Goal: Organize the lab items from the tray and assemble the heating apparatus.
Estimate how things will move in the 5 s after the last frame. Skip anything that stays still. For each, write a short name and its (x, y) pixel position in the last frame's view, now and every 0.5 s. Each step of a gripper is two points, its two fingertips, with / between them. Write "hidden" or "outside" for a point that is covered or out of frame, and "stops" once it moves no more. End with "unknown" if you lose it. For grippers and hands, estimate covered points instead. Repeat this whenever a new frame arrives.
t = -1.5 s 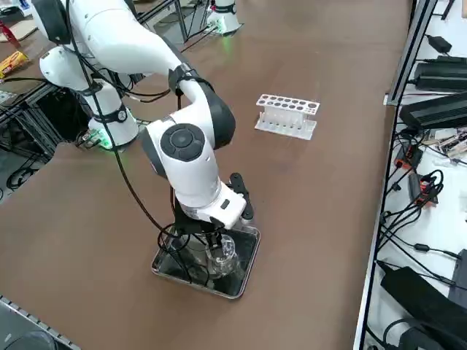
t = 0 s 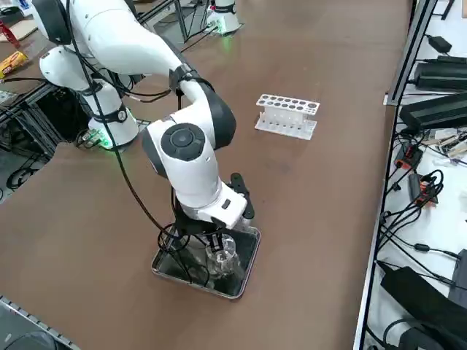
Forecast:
glass alcohol lamp: (221, 256) (232, 231) (242, 206) (246, 187) (251, 168) (255, 149) (249, 155) (244, 158) (242, 160) stops
gripper: (219, 249)/(216, 239) (224, 245)/(221, 236) (241, 206)/(236, 197) (254, 152)/(250, 144) (257, 139)/(254, 131) (253, 146)/(251, 139) (247, 152)/(246, 146) (243, 154)/(241, 148) (240, 159)/(239, 153) (241, 162)/(238, 149) (244, 155)/(239, 134)

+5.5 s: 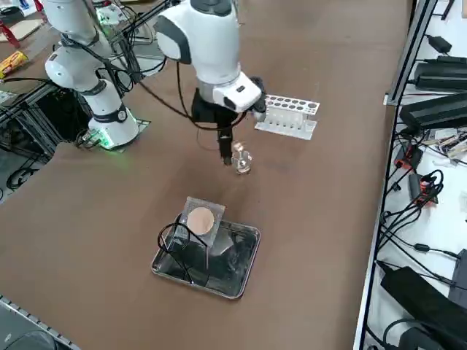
gripper: (228, 164)/(227, 140) (199, 181)/(203, 154) (184, 197)/(185, 169) (179, 202)/(181, 175) (175, 212)/(182, 183) (181, 213)/(192, 183) (178, 224)/(190, 193) (179, 226)/(193, 195) (172, 225)/(198, 199) (171, 230)/(202, 211) (168, 233)/(198, 216)

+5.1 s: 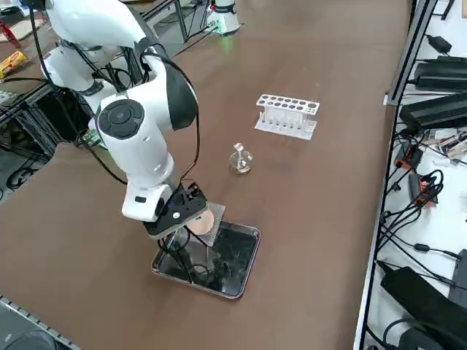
black metal tripod stand: (183, 251) (183, 251) (183, 251) (183, 251) (183, 251) (183, 251) (182, 252) (182, 252) (181, 253) (184, 244) (188, 235)
gripper: (168, 233)/(198, 216) (170, 234)/(195, 220) (171, 235)/(191, 223) (173, 236)/(191, 226) (175, 237)/(191, 228) (178, 236)/(190, 230) (178, 237)/(191, 230) (179, 238)/(191, 231) (184, 235)/(188, 233) (188, 234)/(191, 233) (193, 232)/(196, 230)

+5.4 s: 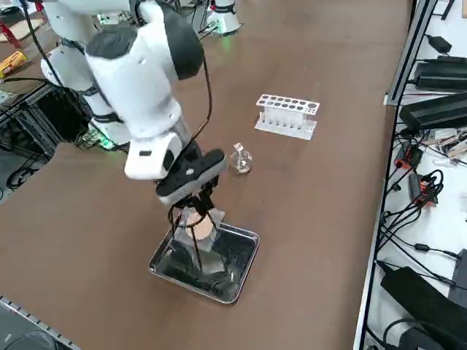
black metal tripod stand: (190, 228) (212, 192) (234, 156) (249, 128) (243, 125) (239, 130) (238, 140) (238, 145) (239, 149) stops
gripper: (203, 213)/(205, 211) (238, 163)/(240, 162) (265, 126)/(267, 125) (262, 110)/(264, 109) (253, 109)/(255, 108) (247, 115)/(249, 114) (247, 129)/(249, 128) (247, 133)/(249, 132) (246, 136)/(248, 134) (241, 139)/(252, 132) (238, 137)/(261, 123)

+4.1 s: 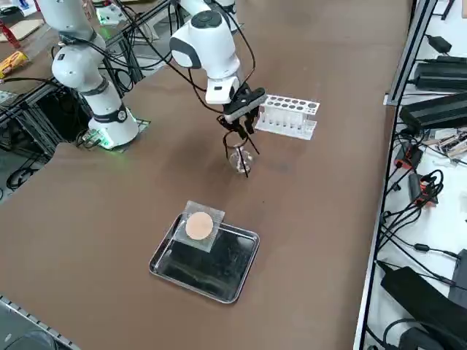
gripper: (245, 136)/(249, 134) (239, 139)/(254, 131) (241, 135)/(264, 120) (232, 135)/(259, 120) (216, 161)/(246, 148) (205, 189)/(230, 175) (195, 202)/(217, 187) (192, 209)/(212, 195) (194, 216)/(212, 203) (197, 219)/(211, 209) (205, 217)/(210, 213)

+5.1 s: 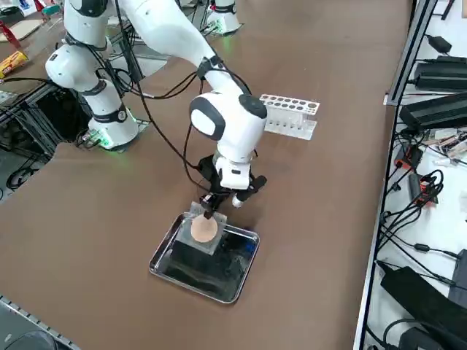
wire gauze with beige centre: (203, 228) (208, 213) (212, 197) (220, 179) (230, 160) (240, 145) (250, 129) (247, 130) (244, 131) stops
gripper: (208, 215)/(210, 214) (211, 210)/(211, 209) (215, 188)/(216, 188) (221, 165)/(221, 165) (235, 144)/(235, 144) (248, 125)/(248, 125) (253, 115)/(253, 115) (252, 117)/(252, 117) (248, 119)/(248, 119) stops

